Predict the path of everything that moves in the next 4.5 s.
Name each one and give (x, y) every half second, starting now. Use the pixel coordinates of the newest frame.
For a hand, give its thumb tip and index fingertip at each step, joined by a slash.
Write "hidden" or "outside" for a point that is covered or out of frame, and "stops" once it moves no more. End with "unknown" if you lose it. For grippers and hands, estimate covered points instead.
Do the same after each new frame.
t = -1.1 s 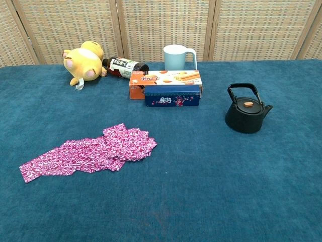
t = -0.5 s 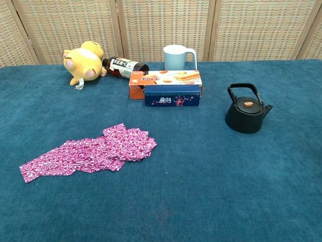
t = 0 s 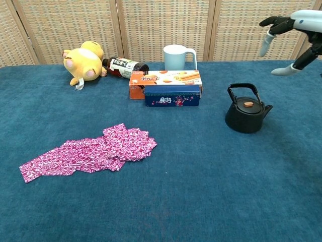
black teapot lid with wooden knob: (249, 106) (249, 106) (249, 106) (249, 106) (249, 106) (251, 101) (258, 97) (270, 134) (272, 153) (272, 152)
five-fingered robot hand: (272, 73)/(261, 55) (253, 86)/(248, 79) (251, 98)/(246, 94) (250, 103)/(246, 99) (249, 106)/(246, 102) (252, 101)/(249, 97) (261, 96)/(256, 91) (275, 134)/(266, 128) (286, 155)/(266, 136) (305, 148)/(268, 103)

